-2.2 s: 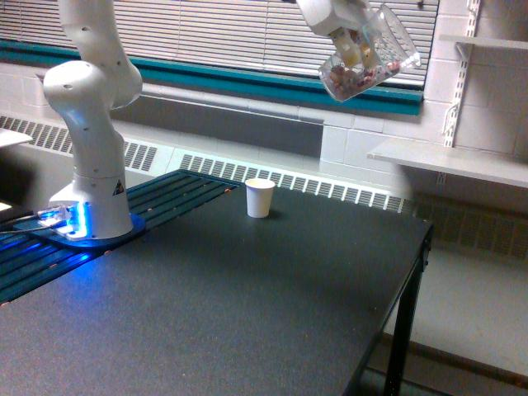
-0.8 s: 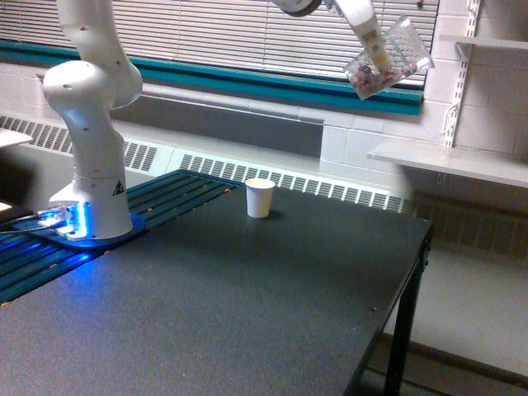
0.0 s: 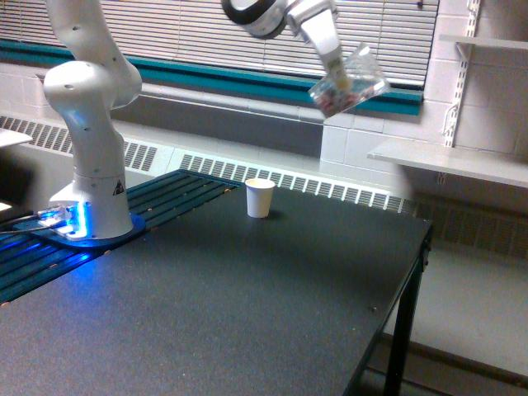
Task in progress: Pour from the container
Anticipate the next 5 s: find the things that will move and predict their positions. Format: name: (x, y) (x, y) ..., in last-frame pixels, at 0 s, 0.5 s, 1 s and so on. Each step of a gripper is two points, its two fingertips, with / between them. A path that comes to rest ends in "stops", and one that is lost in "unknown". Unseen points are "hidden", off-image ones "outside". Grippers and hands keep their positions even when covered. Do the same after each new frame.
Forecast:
clear plastic container: (349, 82) (340, 88) (331, 93) (322, 99) (313, 100) (304, 101) (287, 116) (282, 124) (276, 127) (264, 131) (255, 136)
pile of wrapped candies: (332, 101) (323, 105) (315, 109) (307, 113) (299, 113) (291, 114) (273, 128) (267, 136) (262, 138) (250, 143) (242, 147)
pink wrapped candy: (369, 92) (356, 98) (342, 104) (329, 111) (319, 112) (309, 113) (292, 128) (286, 136) (280, 139) (268, 144) (260, 148)
gripper: (345, 93)/(345, 94) (330, 106)/(330, 107) (329, 100)/(328, 101) (321, 106)/(320, 107) (314, 105)/(313, 106) (304, 108)/(303, 109) (287, 121)/(286, 122) (281, 133)/(280, 134) (281, 129)/(279, 129) (262, 142)/(261, 142) (257, 138)/(255, 139)

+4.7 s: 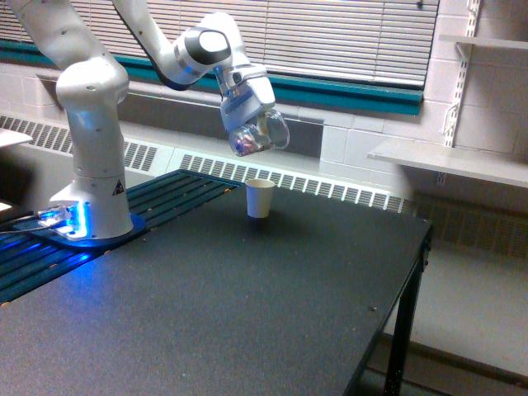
clear plastic container: (259, 133) (253, 138) (247, 143) (249, 146) (253, 149) (254, 151) (253, 154) (250, 156) (246, 157) (244, 158) (242, 159)
pile of wrapped candies: (246, 144) (240, 149) (235, 153) (237, 155) (242, 158) (244, 160) (243, 163) (241, 165) (240, 167) (244, 168) (254, 179)
pink wrapped candy: (263, 145) (258, 150) (253, 155) (257, 159) (265, 162) (276, 174) (295, 200) (300, 207) stops
gripper: (260, 140)/(259, 140) (254, 138)/(253, 139) (248, 147)/(247, 147) (247, 153)/(245, 154) (253, 153)/(251, 154) (256, 155)/(254, 156) (255, 158)/(253, 159) (251, 160)/(249, 161) (248, 160)/(246, 161) (246, 160)/(244, 161) (244, 162)/(242, 163)

